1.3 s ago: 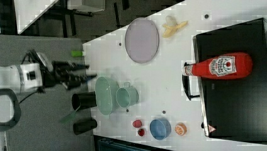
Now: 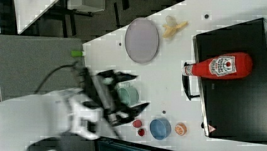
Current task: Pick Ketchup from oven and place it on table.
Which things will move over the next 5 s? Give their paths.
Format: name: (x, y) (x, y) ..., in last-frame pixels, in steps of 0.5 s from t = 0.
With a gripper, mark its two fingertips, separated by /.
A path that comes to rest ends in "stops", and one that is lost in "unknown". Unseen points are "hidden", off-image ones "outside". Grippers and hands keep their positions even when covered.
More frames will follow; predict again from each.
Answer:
red ketchup bottle: (221, 66) (221, 66) (221, 66) (221, 67) (219, 69) (208, 75) (186, 78) (158, 79) (131, 81) (143, 83) (156, 85)
black robot gripper: (137, 76)/(149, 103) (168, 65)/(177, 94) (199, 54)/(205, 86) (216, 52)/(219, 81) (217, 57)/(220, 82) (205, 63)/(208, 86) (183, 67)/(187, 87) (156, 71)/(163, 86) (129, 74)/(139, 86) (141, 77)/(151, 88) (134, 71)/(144, 83)

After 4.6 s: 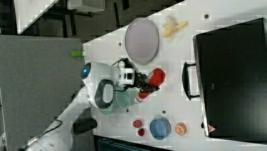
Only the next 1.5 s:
red ketchup bottle: (151, 84) (158, 86) (164, 88) (168, 89)
black robot gripper: (149, 78)/(159, 88) (128, 69)/(139, 81) (106, 61)/(118, 74) (94, 56)/(106, 70)

